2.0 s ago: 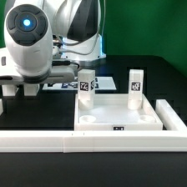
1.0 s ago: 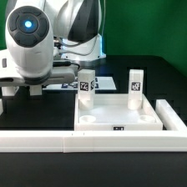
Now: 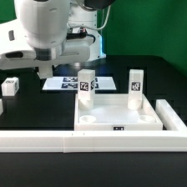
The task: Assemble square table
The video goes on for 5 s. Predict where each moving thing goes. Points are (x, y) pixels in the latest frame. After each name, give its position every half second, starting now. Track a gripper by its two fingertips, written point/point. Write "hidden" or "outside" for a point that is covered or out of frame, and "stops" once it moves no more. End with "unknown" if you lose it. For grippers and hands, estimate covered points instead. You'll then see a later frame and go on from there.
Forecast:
white table leg: (44, 71) (43, 69) (41, 67) (44, 73) (61, 73) (77, 76) (92, 79) (108, 83) (119, 85) (131, 85) (143, 84)
gripper: (38, 71)/(50, 69) (37, 68)/(51, 67) (32, 66)/(47, 65) (35, 71)/(50, 70) (56, 70)/(72, 70) (58, 71)/(73, 70) (94, 77)/(110, 76) (99, 80)/(116, 80) (113, 81)/(129, 80) (122, 81)/(139, 80) (133, 77)/(149, 76)

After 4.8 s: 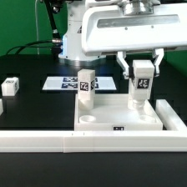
white table leg: (142, 83) (145, 84) (148, 87) (150, 90) (151, 93) (151, 98) (151, 99) (150, 101) stops
gripper: (133, 77)/(149, 76) (138, 78)/(154, 76) (140, 79)/(156, 78) (140, 84)/(156, 83) (143, 88)/(158, 87) (143, 92)/(158, 91) (142, 97)/(157, 96) (136, 97)/(163, 96) (133, 97)/(166, 95) (131, 83)/(165, 82) (132, 88)/(165, 85)

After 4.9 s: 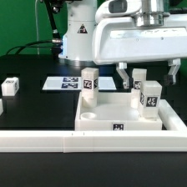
white table leg: (150, 101) (150, 101) (149, 101) (149, 101) (152, 101) (154, 101) (155, 101) (157, 101) stops
white square tabletop: (117, 111) (117, 111) (117, 111) (118, 111) (119, 112) (120, 113) (123, 112) (125, 111) stops
gripper: (133, 87)/(166, 85) (134, 90)/(167, 87) (132, 93)/(162, 90) (140, 93)/(154, 91) (142, 92)/(158, 92) (149, 91)/(163, 93) (153, 91)/(164, 94) (153, 90)/(165, 95) (143, 90)/(173, 97) (141, 92)/(176, 95) (143, 93)/(178, 92)

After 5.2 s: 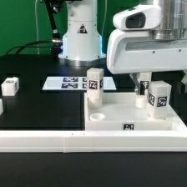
gripper: (144, 94)/(178, 92) (150, 94)/(170, 92) (152, 94)/(166, 93) (151, 93)/(166, 94) (152, 93)/(165, 96) (154, 92)/(164, 96) (146, 90)/(173, 97) (142, 93)/(177, 96) (142, 94)/(177, 94) (141, 96)/(173, 92) (150, 95)/(163, 93)

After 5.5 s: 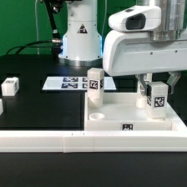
gripper: (150, 95)/(164, 93) (150, 94)/(165, 95) (151, 93)/(164, 96) (153, 93)/(162, 97) (151, 92)/(168, 98) (143, 93)/(175, 98) (141, 96)/(176, 97) (141, 97)/(175, 95) (143, 98)/(170, 94) (150, 97)/(163, 95) (150, 96)/(166, 96)

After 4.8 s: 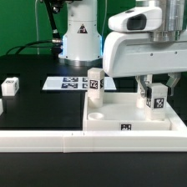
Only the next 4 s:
gripper: (150, 97)/(164, 95) (150, 96)/(166, 96) (151, 95)/(164, 97) (148, 94)/(167, 99) (142, 93)/(175, 98) (140, 95)/(175, 96) (142, 97)/(173, 94) (142, 99)/(167, 93) (149, 97)/(161, 95)

